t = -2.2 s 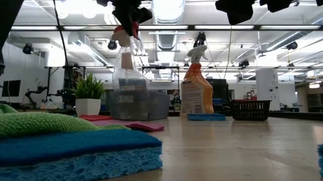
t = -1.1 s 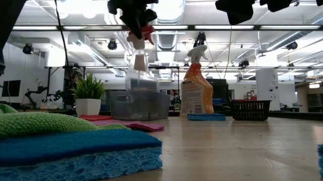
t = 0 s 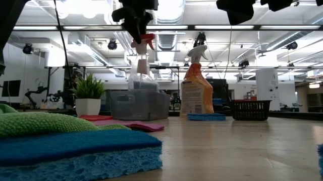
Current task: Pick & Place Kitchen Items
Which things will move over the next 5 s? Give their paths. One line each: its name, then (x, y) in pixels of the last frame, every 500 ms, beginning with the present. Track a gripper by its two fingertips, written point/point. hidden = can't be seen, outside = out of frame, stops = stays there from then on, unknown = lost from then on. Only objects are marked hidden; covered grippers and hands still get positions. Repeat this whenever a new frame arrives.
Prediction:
clear spray bottle with red trigger: (143, 80) (144, 84) (144, 86) (140, 101) stops
robot's left gripper: (144, 43)/(139, 44) (146, 33)/(142, 35) (145, 26)/(142, 29) (146, 24)/(144, 26) (164, 18)/(162, 14) (140, 64)/(140, 61) (146, 60)/(148, 61) (148, 64)/(149, 64) (153, 47)/(153, 42) (127, 41)/(127, 35) (123, 58)/(125, 54)
robot's right gripper: outside/(219, 7) outside/(219, 7) outside/(219, 7) outside/(219, 7) outside outside/(210, 9) outside/(206, 11) outside/(209, 14) outside/(190, 12) (163, 23)/(165, 30) (138, 36)/(141, 42)

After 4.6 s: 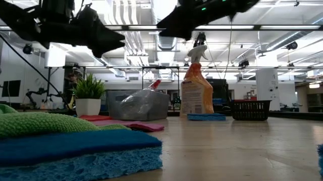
clear spray bottle with red trigger: (140, 101) (140, 101) (140, 101) (140, 101) (138, 101) (134, 101) (132, 100) stops
gray plastic bin: (138, 106) (138, 106) (138, 106) (138, 106) (137, 105) (134, 105) (131, 105) stops
robot's left gripper: (125, 45)/(125, 38) (123, 60)/(125, 57) (123, 60)/(125, 57) (124, 60)/(125, 56) (124, 60)/(125, 56) (124, 60)/(125, 56) (124, 60)/(125, 56) (124, 60)/(125, 57) (120, 66)/(121, 64) (127, 67)/(127, 67) (141, 72)/(144, 78)
robot's right gripper: (156, 28)/(159, 35) (141, 43)/(146, 49) (153, 70)/(158, 74) (155, 76)/(161, 79) (151, 79)/(157, 82) (150, 75)/(152, 76) (149, 72)/(149, 72) (125, 20)/(125, 20) outside outside (188, 2)/(182, 12)

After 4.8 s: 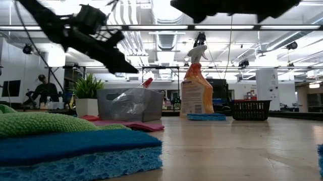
clear spray bottle with red trigger: (131, 100) (131, 100) (131, 100) (132, 100) (132, 101) (133, 100) (136, 101) stops
robot's left gripper: (136, 69)/(139, 72) (146, 72)/(148, 77) (146, 73)/(146, 79) (146, 78)/(146, 86) (148, 77)/(147, 85) (148, 81)/(148, 82) (147, 80)/(147, 80) (148, 58)/(148, 58) (149, 62)/(151, 63) (151, 68)/(155, 69) (150, 78)/(154, 81)
robot's right gripper: outside/(172, 4) (199, 8)/(191, 18) (201, 11)/(192, 21) (201, 12)/(192, 22) (201, 15)/(192, 24) (201, 15)/(192, 24) (201, 15)/(192, 24) (201, 15)/(193, 24) (203, 13)/(193, 23) stops

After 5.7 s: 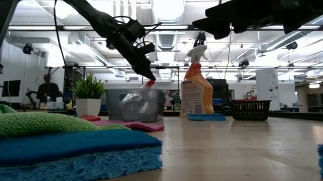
robot's left gripper: (154, 78)/(155, 80) (154, 79)/(154, 80) (154, 75)/(154, 75) (155, 69)/(155, 69) (149, 75)/(149, 78) (146, 76)/(146, 79) (145, 81)/(146, 83) (146, 82)/(145, 82) (149, 80)/(146, 80) (152, 75)/(151, 74) (151, 80)/(149, 78)
robot's right gripper: (204, 15)/(193, 25) (204, 16)/(194, 26) (205, 16)/(194, 26) (205, 17)/(194, 27) (207, 17)/(194, 27) (212, 16)/(196, 27) (215, 14)/(198, 26) (216, 13)/(198, 25) (216, 13)/(198, 26) (224, 8)/(201, 23) (226, 6)/(202, 22)

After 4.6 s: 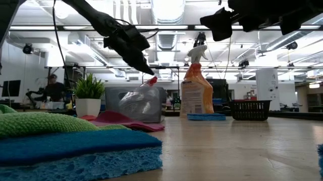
clear spray bottle with red trigger: (138, 100) (137, 100) (136, 100) (136, 100) (136, 100) (133, 91) (132, 92) stops
gray plastic bin: (134, 105) (133, 105) (132, 104) (132, 103) (132, 103) (142, 99) (144, 102) stops
robot's left gripper: (153, 75)/(152, 73) (150, 79)/(147, 77) (153, 67)/(150, 64) (153, 74)/(151, 72) (153, 83)/(151, 81) (148, 79)/(146, 77) (137, 57)/(135, 55) (128, 55)/(132, 49) (115, 68)/(126, 59) (112, 61)/(123, 51) (99, 76)/(113, 67)
robot's right gripper: (226, 6)/(202, 21) (226, 6)/(202, 23) (226, 7)/(202, 23) (228, 9)/(203, 25) (229, 8)/(203, 25) (228, 9)/(203, 25) (228, 8)/(203, 24) (222, 19)/(201, 33) (216, 27)/(199, 38) (217, 34)/(200, 44) (214, 38)/(200, 46)

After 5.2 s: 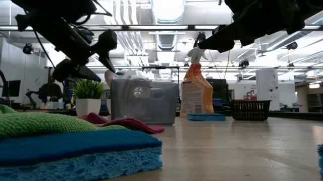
clear spray bottle with red trigger: (131, 92) (131, 91) (127, 92) (124, 93) (124, 93) (124, 93) (126, 93) (116, 93) (111, 75) (105, 57) (117, 58)
gray plastic bin: (144, 102) (143, 99) (139, 101) (136, 102) (136, 102) (136, 102) (136, 102) (129, 102) (113, 102) (97, 102) (98, 102)
robot's left gripper: (102, 80)/(116, 72) (110, 84)/(124, 77) (111, 83)/(123, 79) (127, 75)/(136, 72) (122, 78)/(139, 72) (119, 78)/(137, 74) (124, 86)/(142, 82) (125, 90)/(138, 88) (130, 77)/(136, 77) (149, 41)/(153, 39) (164, 27)/(165, 23)
robot's right gripper: (213, 38)/(199, 47) (213, 39)/(199, 47) (213, 39)/(200, 47) (214, 42)/(201, 50) (214, 47)/(202, 54) (213, 50)/(202, 56) (212, 50)/(202, 57) (212, 51)/(202, 58) (212, 55)/(203, 60) (214, 59)/(204, 62) (216, 63)/(207, 67)

